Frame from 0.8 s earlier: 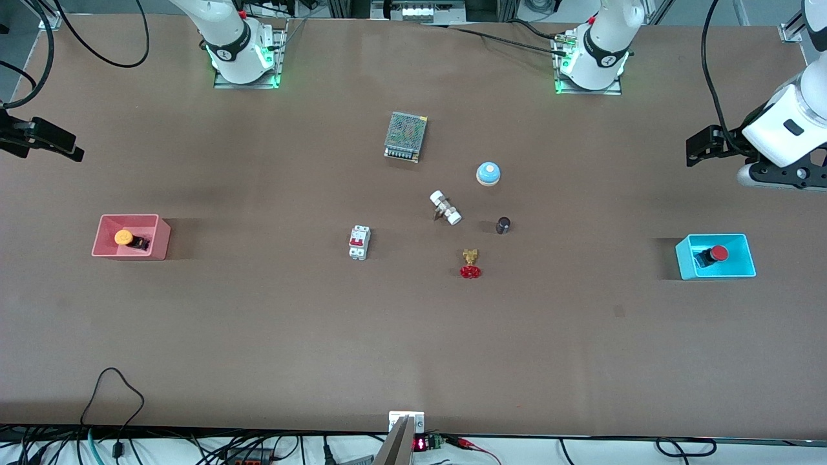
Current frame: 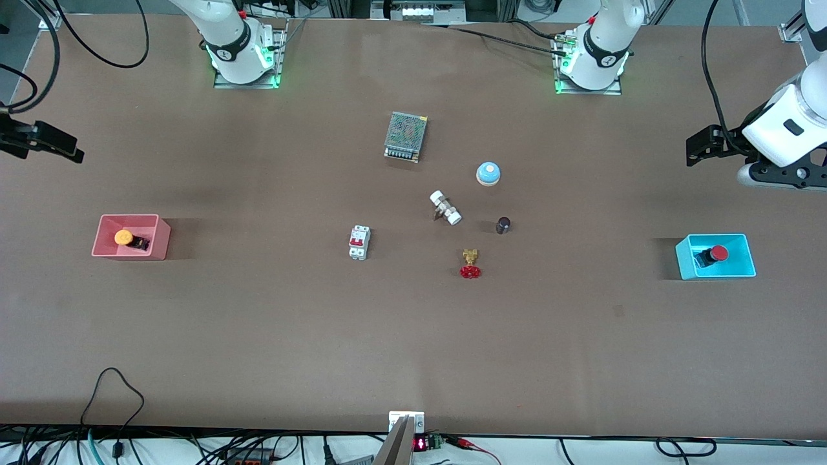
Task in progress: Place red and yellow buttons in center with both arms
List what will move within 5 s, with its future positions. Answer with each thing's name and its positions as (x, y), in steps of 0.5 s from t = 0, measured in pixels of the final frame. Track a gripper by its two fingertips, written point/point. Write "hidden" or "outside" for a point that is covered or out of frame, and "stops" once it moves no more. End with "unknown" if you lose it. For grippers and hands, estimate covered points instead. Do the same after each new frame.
yellow push button: (131, 239) (131, 239) (131, 239) (131, 239) (131, 239) (131, 239) (131, 239) (131, 239) (131, 239) (128, 240) (105, 231)
red push button: (713, 254) (713, 254) (713, 254) (713, 254) (713, 254) (713, 254) (713, 254) (714, 255) (717, 256) (730, 252) (735, 231)
robot's left gripper: (690, 161)/(743, 166) (690, 169)/(744, 174) (694, 190)/(747, 194) (737, 217)/(786, 213) (737, 250)/(781, 250) (724, 263)/(763, 264) (707, 258)/(741, 259) (701, 255)/(729, 257) (709, 255)/(723, 256) (722, 252)/(737, 253) (729, 229)/(745, 231)
robot's right gripper: (28, 154)/(79, 158) (48, 187)/(95, 191) (63, 218)/(107, 222) (88, 234)/(126, 234) (101, 236)/(138, 237) (104, 236)/(140, 236) (109, 236)/(143, 236) (113, 236)/(139, 237) (119, 237)/(136, 237) (120, 237)/(134, 237) (95, 226)/(111, 227)

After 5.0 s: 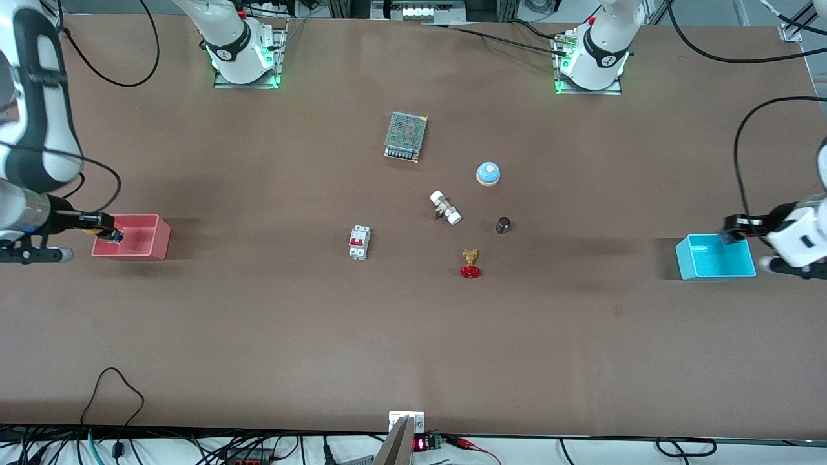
yellow push button: (105, 231) (165, 239) (242, 243) (267, 251) (279, 249) stops
red push button: (735, 231) (643, 231) (577, 238) (566, 235) stops
robot's left gripper: (728, 229)/(744, 231) (637, 227)/(652, 231) (575, 238)/(589, 240) (564, 234)/(577, 237) (559, 237)/(573, 241) (551, 236)/(584, 242) (579, 235)/(618, 243) (634, 217)/(681, 228) (656, 191)/(709, 203) (677, 186)/(728, 197) (692, 167)/(745, 177)
robot's right gripper: (95, 226)/(110, 226) (154, 230)/(169, 232) (235, 237)/(249, 240) (259, 245)/(272, 250) (271, 244)/(284, 249) (266, 243)/(290, 253) (235, 243)/(270, 256) (142, 231)/(182, 240) (46, 198)/(87, 205) (20, 178)/(71, 182) (30, 158)/(79, 161)

